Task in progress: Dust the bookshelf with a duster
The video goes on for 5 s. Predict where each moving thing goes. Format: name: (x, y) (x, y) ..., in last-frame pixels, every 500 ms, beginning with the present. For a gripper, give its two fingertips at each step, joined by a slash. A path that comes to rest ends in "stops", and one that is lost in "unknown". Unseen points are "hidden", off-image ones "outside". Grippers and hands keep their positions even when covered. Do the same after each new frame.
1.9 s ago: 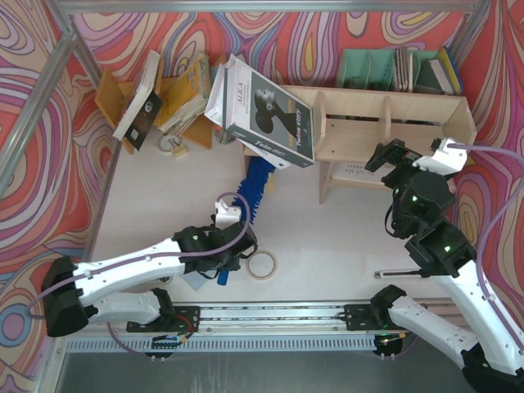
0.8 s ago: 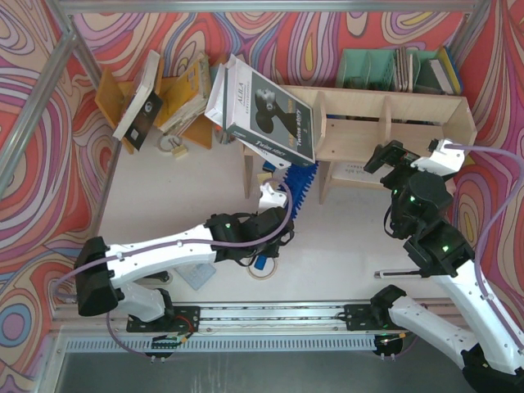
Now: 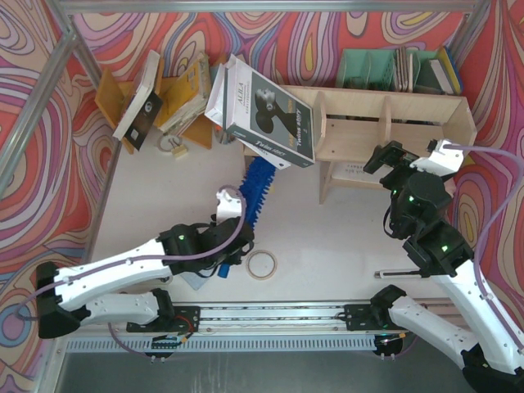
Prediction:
blue duster: (250, 202) (245, 203) (289, 201) (290, 209) (284, 213) (280, 214) (282, 216) (280, 214) (286, 218) (284, 217) (282, 223)
robot's left gripper: (234, 249)/(242, 250) (226, 253)/(234, 255) (262, 249)/(270, 252) (255, 264)/(262, 267) (252, 270)/(259, 274) (247, 257)/(255, 261) (245, 273)/(252, 277) (249, 261)/(257, 265) (252, 274)/(259, 278) stops

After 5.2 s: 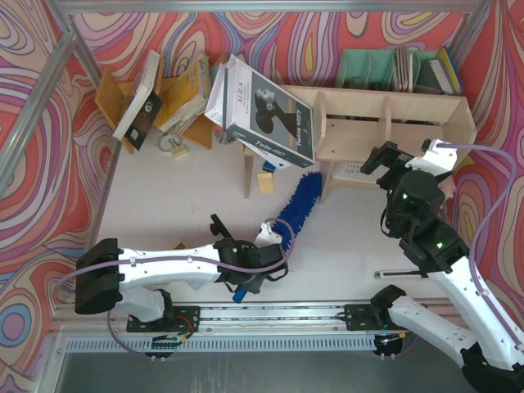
blue duster: (282, 229) (283, 219) (287, 221) (281, 228) (279, 230) (275, 236) (270, 237) (286, 246) (316, 236) (319, 220) (325, 219)
robot's left gripper: (249, 282)/(256, 286) (249, 270)/(257, 274) (252, 273)/(259, 277) (249, 279)/(256, 284) (241, 276)/(249, 280) (238, 285)/(246, 289) (221, 287)/(228, 292) (240, 287)/(247, 294) (271, 273)/(277, 279) (278, 260)/(285, 265) (309, 257)/(314, 263)

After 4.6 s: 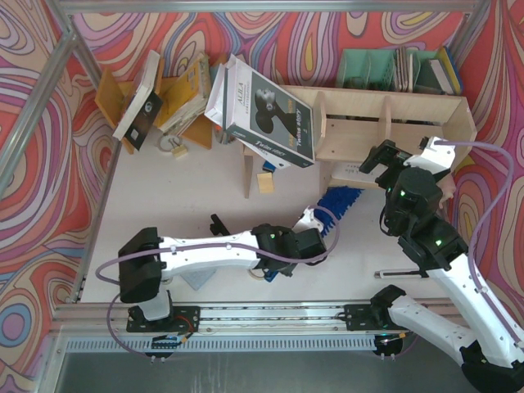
blue duster: (323, 219) (326, 219) (329, 218) (337, 216) (355, 219) (361, 224) (361, 218) (354, 214) (333, 216) (310, 219) (313, 221)
robot's left gripper: (281, 259)/(288, 264) (312, 257)/(317, 264) (289, 257)/(295, 263) (295, 249)/(301, 255) (316, 250)/(322, 256) (311, 260)/(315, 266) (316, 245)/(321, 251) (317, 244)/(322, 250) (282, 251)/(288, 256) (273, 258)/(280, 263) (273, 263)/(280, 267)

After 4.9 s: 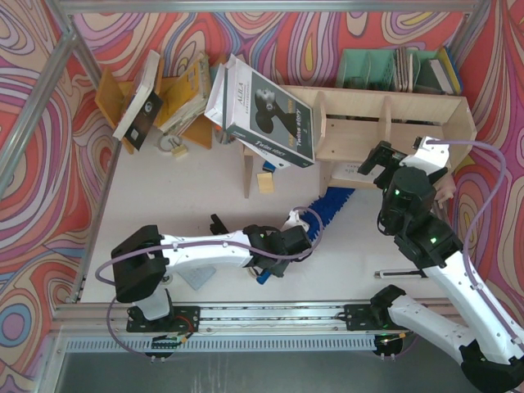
blue duster: (314, 221) (313, 221) (316, 219) (332, 215) (362, 216) (360, 223) (359, 230) (336, 220) (308, 221) stops
robot's left gripper: (273, 264)/(280, 269) (272, 258)/(279, 262) (273, 262)/(279, 266) (294, 251)/(300, 256) (320, 249)/(325, 255) (312, 256)/(316, 262) (310, 257)/(315, 264) (288, 253)/(293, 259) (269, 256)/(275, 261) (273, 258)/(280, 263) (278, 254)/(285, 259)

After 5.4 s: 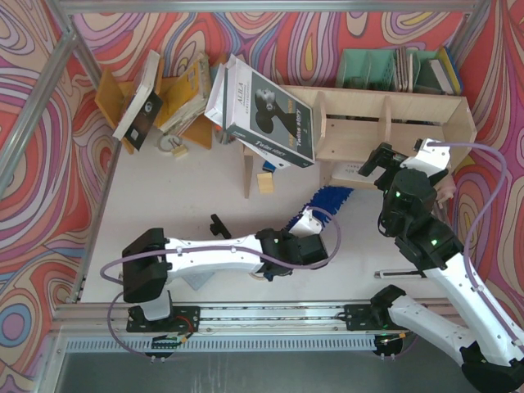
blue duster: (312, 220) (311, 222) (319, 224) (329, 228) (357, 226) (396, 211) (389, 213) (378, 218) (386, 205) (380, 215) (367, 230)
robot's left gripper: (278, 253)/(285, 258) (270, 263)/(276, 268) (272, 264)/(278, 269) (272, 269)/(278, 274) (291, 262)/(296, 269) (324, 241)/(329, 250) (327, 239)/(331, 246) (320, 244)/(324, 251) (325, 229)/(330, 237) (324, 244)/(328, 251) (314, 250)/(318, 257)
robot's right gripper: (376, 152)/(410, 165) (376, 151)/(410, 165) (383, 145)/(417, 160) (382, 146)/(417, 160) (388, 140)/(423, 155) (397, 133)/(432, 149) (396, 132)/(432, 147) (388, 131)/(425, 145) (399, 129)/(436, 146) (401, 129)/(437, 145) (396, 128)/(433, 144)

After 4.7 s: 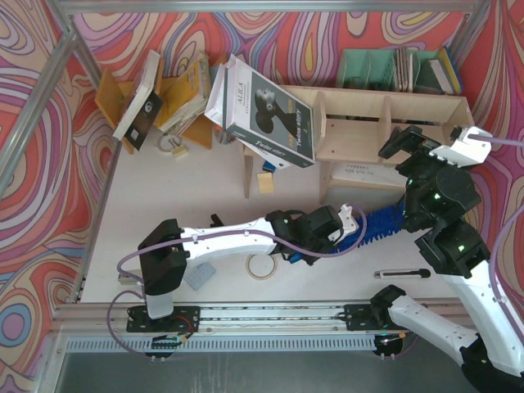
blue duster: (370, 226) (365, 233) (354, 225) (322, 224) (291, 228) (270, 229) (260, 220) (263, 223) (264, 223) stops
robot's left gripper: (316, 250)/(320, 257) (313, 253)/(317, 260) (301, 253)/(305, 260) (268, 259)/(273, 265) (236, 264)/(241, 269) (215, 268)/(221, 274) (202, 265)/(208, 271) (211, 271)/(217, 277) (214, 274)/(220, 280) (204, 269)/(210, 275) (214, 281)/(220, 288)
robot's right gripper: (398, 128)/(434, 144) (397, 128)/(433, 144) (397, 129)/(433, 145) (397, 130)/(433, 146) (394, 129)/(429, 146) (391, 129)/(426, 145) stops

